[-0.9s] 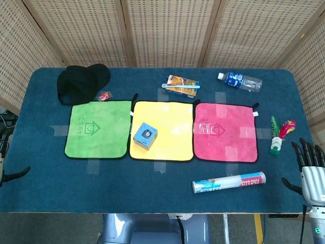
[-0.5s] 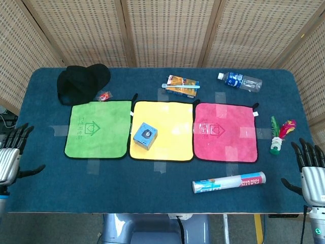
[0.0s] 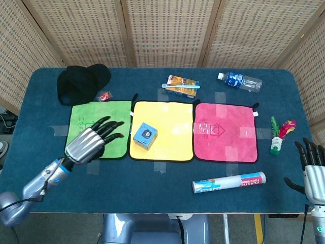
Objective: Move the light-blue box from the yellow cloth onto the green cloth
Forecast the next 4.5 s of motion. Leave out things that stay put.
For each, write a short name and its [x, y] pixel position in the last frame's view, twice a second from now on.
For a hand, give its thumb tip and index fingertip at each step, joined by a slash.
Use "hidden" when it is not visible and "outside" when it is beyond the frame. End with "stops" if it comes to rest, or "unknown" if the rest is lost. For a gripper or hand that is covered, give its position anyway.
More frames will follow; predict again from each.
light-blue box: [145, 136] [145, 136] [145, 136] [142, 135] [135, 133] [122, 129] [110, 127] [92, 124] stops
left robot hand: [103, 152]/[123, 136] [142, 149]/[155, 140] [148, 149]/[163, 145] [144, 147]/[159, 144] [137, 144]/[151, 141] [126, 141]/[139, 137] [114, 139]/[128, 134] [96, 136]/[110, 130] [100, 134]/[110, 123] [74, 133]/[73, 96]

